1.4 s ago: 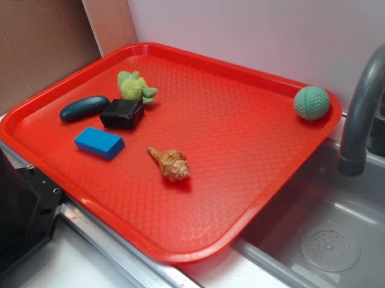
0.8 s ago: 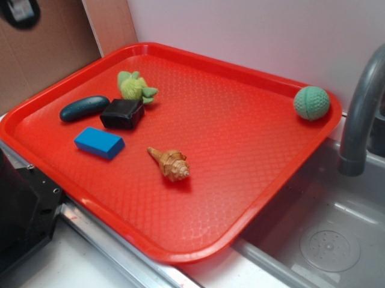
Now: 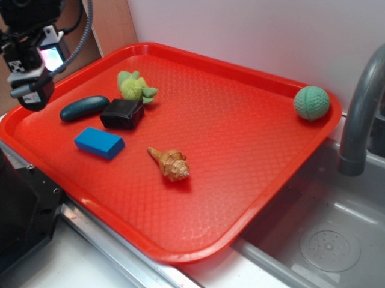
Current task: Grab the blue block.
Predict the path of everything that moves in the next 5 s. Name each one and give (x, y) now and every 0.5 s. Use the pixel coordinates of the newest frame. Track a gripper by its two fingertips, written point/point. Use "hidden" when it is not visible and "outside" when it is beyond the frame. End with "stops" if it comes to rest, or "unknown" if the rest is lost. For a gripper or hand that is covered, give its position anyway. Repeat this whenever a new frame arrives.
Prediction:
blue block: (99, 143) (99, 143) (99, 143) (99, 143) (99, 143) (99, 143) (100, 144) (79, 147) (47, 82) (42, 45) (50, 43)
black box: (122, 114) (122, 114) (125, 113) (131, 111) (134, 110) stops
robot's right gripper: (70, 71)/(56, 99) (78, 103)/(66, 131) (107, 121)/(94, 150) (123, 122)/(105, 152) (99, 114)/(74, 148) (101, 119)/(76, 152) (120, 139)/(93, 169) (109, 151)/(90, 174) (70, 77)/(62, 98) (54, 39)/(67, 51) (65, 37)/(84, 48)

